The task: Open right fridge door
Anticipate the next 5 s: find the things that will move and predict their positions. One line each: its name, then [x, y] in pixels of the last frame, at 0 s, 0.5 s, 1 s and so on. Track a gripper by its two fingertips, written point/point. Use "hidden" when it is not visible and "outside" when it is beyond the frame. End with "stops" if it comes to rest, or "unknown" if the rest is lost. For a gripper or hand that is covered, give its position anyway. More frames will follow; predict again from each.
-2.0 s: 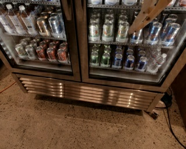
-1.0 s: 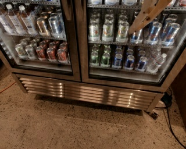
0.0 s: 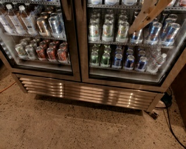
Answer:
robot gripper: [129, 32]/[130, 34] [129, 32]/[130, 34] [129, 32]/[130, 34] [129, 32]/[130, 34] [129, 33]/[130, 34] [129, 33]/[130, 35] [133, 37]/[134, 39] [135, 40]/[136, 42] [133, 43]/[134, 45] [130, 46]/[131, 48] [133, 47]/[134, 49]

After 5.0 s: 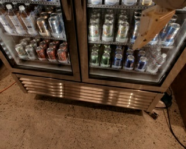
robot gripper: [133, 47]/[134, 49] [135, 49]/[136, 51] [146, 54]/[147, 56] [150, 47]/[153, 64] [146, 10]/[156, 71] stops

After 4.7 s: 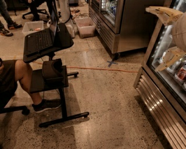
robot gripper: [146, 10]/[155, 71] [146, 10]/[156, 71] [147, 10]/[156, 71] [147, 10]/[156, 71] [146, 10]/[156, 71] [146, 10]/[155, 71] [146, 10]/[156, 71] [146, 10]/[156, 71] [147, 10]/[156, 71] [146, 9]/[155, 71] [143, 8]/[150, 68]

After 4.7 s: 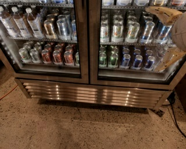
robot gripper: [145, 9]/[155, 70] [142, 7]/[147, 66] [138, 5]/[140, 62] [133, 3]/[132, 56] [126, 0]/[120, 46] [123, 0]/[116, 42] [121, 0]/[113, 39] [119, 0]/[110, 35] [118, 0]/[109, 29] [116, 0]/[106, 25] [114, 0]/[104, 23]

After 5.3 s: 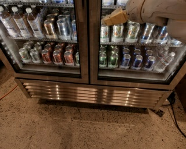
robot gripper: [112, 0]/[102, 22] [109, 0]/[100, 14] [108, 0]/[99, 6] [108, 0]/[99, 1] outside outside outside outside outside outside outside

